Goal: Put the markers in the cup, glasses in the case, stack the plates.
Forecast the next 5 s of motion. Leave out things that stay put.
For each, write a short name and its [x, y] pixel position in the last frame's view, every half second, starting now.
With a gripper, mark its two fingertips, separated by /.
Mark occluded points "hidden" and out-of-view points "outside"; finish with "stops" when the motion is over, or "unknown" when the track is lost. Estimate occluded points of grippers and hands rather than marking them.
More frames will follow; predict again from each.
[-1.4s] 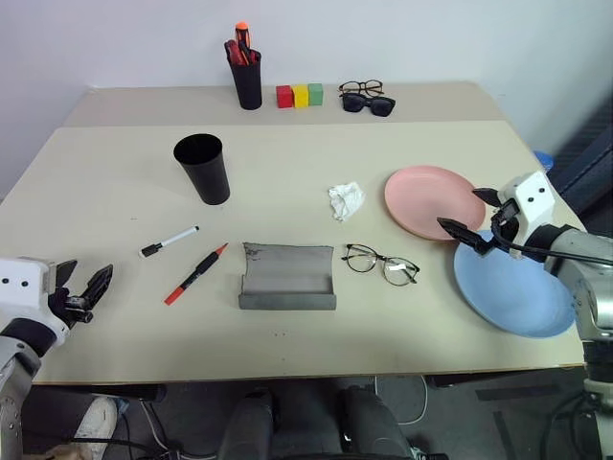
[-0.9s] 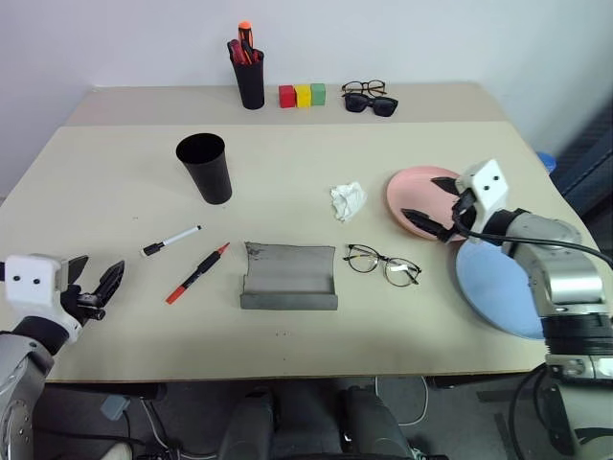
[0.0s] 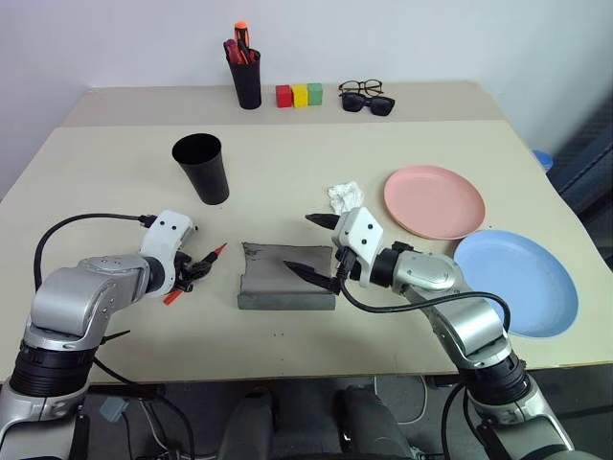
red and black marker: [196, 274] [193, 212] [189, 150] [195, 125] [203, 161] [203, 161] [202, 162] [207, 161] [209, 160] [206, 162] [202, 163]
white marker with black cap: [170, 241] [170, 241] [170, 241] [168, 241] [162, 241] [161, 241] [160, 226] [167, 154] [176, 122] [187, 145] [199, 169]
left gripper: [193, 260]/[211, 265] [189, 201]/[203, 205] [185, 142]/[195, 145] [170, 106]/[186, 107] [101, 116]/[146, 118] [155, 219]/[183, 236] [172, 215]/[179, 219] [167, 139]/[176, 140] [176, 114]/[185, 118] [219, 187]/[226, 212] [262, 260]/[267, 306]
right gripper: [305, 217]/[283, 261] [305, 197]/[278, 236] [306, 177]/[274, 212] [307, 167]/[272, 199] [301, 167]/[268, 201] [292, 167]/[262, 206] [292, 168]/[260, 207] [287, 163]/[254, 202] [290, 160]/[258, 199] [322, 161]/[291, 200] [353, 162]/[323, 201]

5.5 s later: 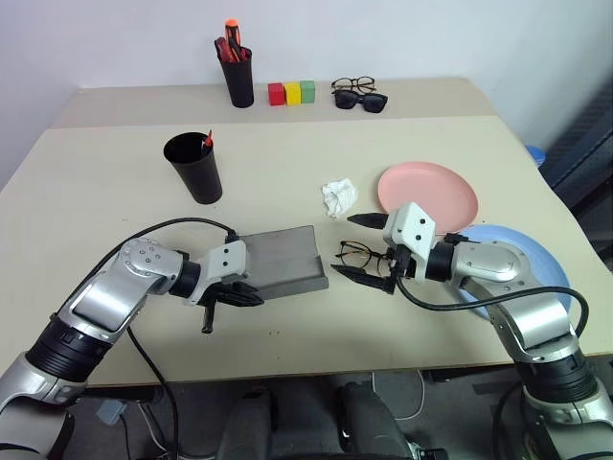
gray glasses case: [278, 264] [269, 234] [275, 232] [276, 232] [276, 232] [275, 232] [274, 233] [273, 234] [272, 234] [270, 235] [271, 240]
round thin-framed glasses: [374, 262] [377, 262] [380, 262] [380, 263] [382, 263] [353, 249] [301, 228] [270, 223] [272, 232] [273, 242] hidden
left gripper: [259, 290]/[264, 302] [253, 255]/[259, 264] [250, 225]/[258, 251] [280, 261]/[290, 291] [289, 268]/[299, 298] [263, 264]/[276, 292] [217, 258]/[235, 281] [193, 250]/[212, 269] [222, 218]/[234, 229] [251, 185]/[255, 189] [266, 201]/[269, 205]
right gripper: [347, 218]/[330, 265] [346, 218]/[330, 265] [372, 222]/[357, 265] [388, 232]/[374, 272] [387, 252]/[378, 272] [356, 247]/[354, 254] [309, 230]/[307, 237] [283, 223]/[280, 232] [295, 217]/[289, 238] [306, 210]/[297, 243] [335, 216]/[327, 246]

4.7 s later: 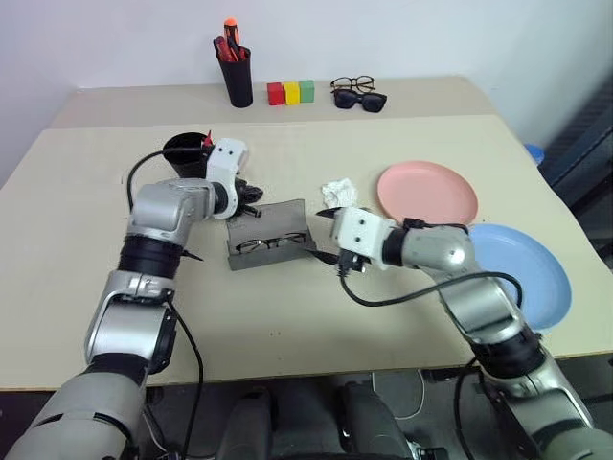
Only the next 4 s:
gray glasses case: [270, 235] [272, 243] [275, 251] [276, 256] stops
pink plate: [428, 197] [432, 199] [436, 200] [444, 206] [477, 237] [510, 268] [522, 280] [528, 283] [528, 283]
crumpled white tissue: [340, 197] [343, 198] [346, 198] [348, 198] [348, 198] [348, 198] [344, 198] [351, 198] [377, 194]
left gripper: [261, 190]/[263, 194] [270, 208]/[273, 212] [279, 226]/[283, 231] [291, 237]/[294, 243] [306, 234]/[309, 239] [322, 230]/[324, 236] [288, 228]/[291, 232] [247, 233]/[251, 237] [280, 233]/[284, 238]
right gripper: [315, 213]/[306, 249] [349, 218]/[342, 244] [382, 223]/[378, 239] [408, 229]/[403, 238] [436, 236]/[422, 252] [465, 243]/[442, 265] [400, 200]/[376, 221] [346, 192]/[330, 210] [378, 195]/[374, 203]

